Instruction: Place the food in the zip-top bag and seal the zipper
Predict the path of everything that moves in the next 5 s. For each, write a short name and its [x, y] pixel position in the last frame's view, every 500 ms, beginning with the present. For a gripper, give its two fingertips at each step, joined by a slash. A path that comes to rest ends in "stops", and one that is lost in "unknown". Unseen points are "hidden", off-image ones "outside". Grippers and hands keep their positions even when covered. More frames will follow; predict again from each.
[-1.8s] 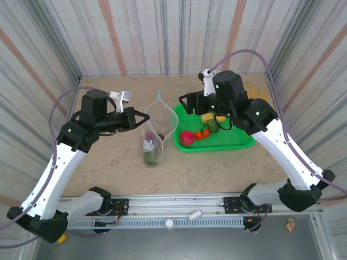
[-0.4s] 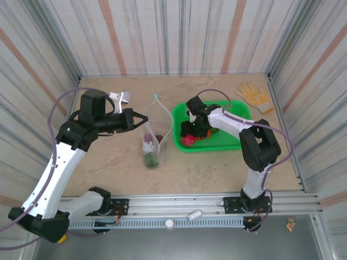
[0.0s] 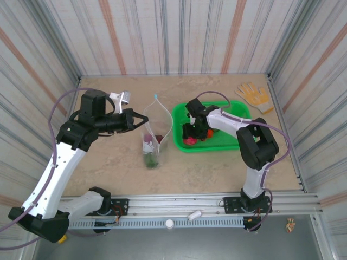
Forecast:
red apple: [190, 138] [191, 119] [185, 101] [163, 114] [161, 126] [156, 143] [151, 152] [149, 153] stops
robot's right gripper: [184, 137]/[195, 137] [188, 120]/[199, 121] [179, 100]/[190, 98] [157, 117]/[168, 110] [159, 126]/[171, 119] [154, 132]/[169, 123] [156, 128]/[171, 120] [178, 111]/[194, 105] [203, 121]/[219, 119] [206, 124]/[222, 123] [209, 126]/[223, 126]

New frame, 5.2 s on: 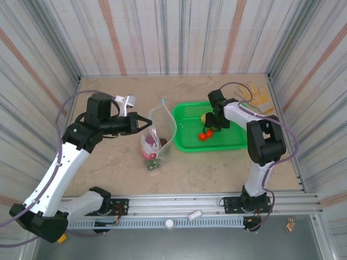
green pepper: [215, 125] [215, 122] [201, 112] [176, 113] [168, 125] [164, 135] [165, 143] [165, 151] [165, 152] stops
robot's right gripper: [209, 125]/[221, 125] [209, 121]/[218, 121] [196, 110]/[206, 108] [166, 118]/[175, 113] [159, 130]/[168, 125] [156, 132]/[166, 128] [153, 134]/[168, 129] [159, 126]/[166, 124] [168, 114]/[177, 112] [204, 113]/[221, 114] [200, 127]/[216, 127]

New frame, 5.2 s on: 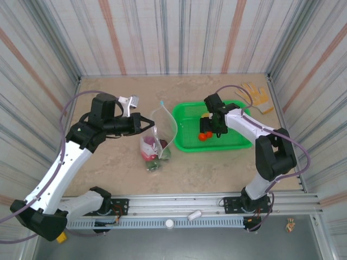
pair of tomatoes on a stem: [205, 134] [205, 134] [205, 134] [205, 126] [192, 107] [170, 120] [161, 136] [166, 141] stops
robot's right gripper: [202, 129]/[217, 130] [204, 128]/[215, 129] [206, 132]/[212, 133] [209, 124]/[214, 125] [193, 100]/[199, 99] [170, 117]/[175, 113] [157, 126]/[162, 122] [155, 128]/[167, 119] [165, 114]/[173, 109] [198, 110]/[206, 109] [204, 116]/[214, 117]

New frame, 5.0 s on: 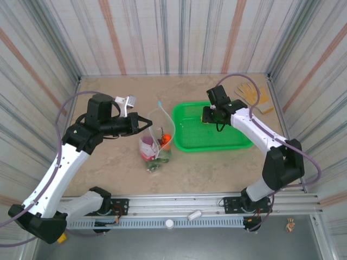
yellow lemon: [207, 118] [207, 118] [206, 119] [202, 114] [196, 109] [175, 114] [162, 123] [160, 128] hidden [157, 135] [157, 136]
robot's right gripper: [204, 116]/[214, 117] [200, 118]/[215, 119] [199, 118]/[213, 118] [200, 118]/[211, 118] [192, 110]/[204, 108] [170, 118]/[181, 110] [154, 132]/[163, 123] [157, 137]/[167, 128] [157, 137]/[169, 127] [168, 121]/[171, 119] [201, 112]/[209, 111]

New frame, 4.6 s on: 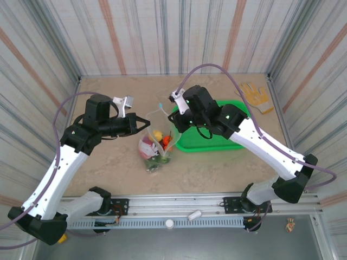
orange-yellow pear: hidden hidden hidden [219, 116] hidden hidden [218, 122] [214, 126] [203, 127] [186, 124] [169, 121]
robot's right gripper: [170, 118]/[173, 116] [208, 114]/[217, 113] [213, 117]/[229, 119] [214, 115]/[227, 117] [215, 116]/[223, 117] [216, 117]/[224, 118] [215, 123]/[223, 124] [212, 124]/[220, 125] [205, 129]/[213, 132] [197, 117]/[206, 118] [167, 113]/[175, 108]

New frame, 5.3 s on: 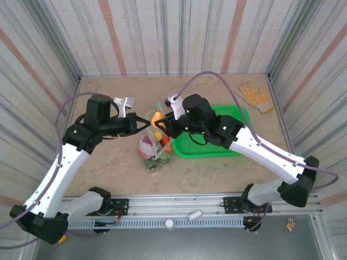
clear zip-top bag: [156, 138] [157, 138] [157, 138] [157, 138] [157, 138] [156, 138] [156, 138] [157, 138] [159, 138] [161, 137] [164, 130]
red apple: [146, 152] [146, 152] [146, 152] [146, 152] [146, 152] [146, 152] [146, 152] [147, 152] [147, 152] [149, 151] [155, 146]
green pepper: [165, 157] [165, 157] [165, 157] [165, 157] [165, 157] [165, 157] [165, 157] [165, 157] [166, 158] [167, 157] [171, 151]
pair of tomatoes on a stem: [168, 144] [168, 144] [168, 144] [168, 144] [168, 144] [168, 144] [168, 144] [168, 144] [170, 145] [170, 144] [171, 136]
yellow lemon: [157, 136] [156, 136] [156, 135] [156, 135] [156, 135] [156, 135] [156, 135] [157, 136] [157, 136] [157, 135] [164, 124]
orange-yellow pear: [158, 120] [158, 123] [159, 132] [160, 144] [159, 145] [159, 145] [160, 145] [160, 146] [161, 147] [162, 146] [164, 142]
green plastic basket: [213, 132] [213, 132] [213, 132] [213, 132] [213, 132] [213, 132] [211, 123] [209, 110] [207, 100] stops
robot's left gripper: [149, 124]/[149, 124] [148, 124]/[148, 124] [148, 124]/[148, 124] [147, 124]/[147, 124] [146, 124]/[146, 124] [147, 124]/[147, 124] [147, 124]/[147, 124] [148, 125]/[148, 125] [154, 126]/[154, 126] [156, 128]/[156, 128] [160, 128]/[166, 127]
robot's right gripper: [156, 124]/[164, 118] [156, 129]/[164, 123] [154, 128]/[165, 121] [161, 121]/[165, 118] [203, 124]/[203, 124] [219, 161]/[219, 161] [220, 154]/[221, 154] [208, 123]/[214, 124] [175, 121]/[188, 118] [169, 120]/[176, 119] [166, 104]/[166, 104]

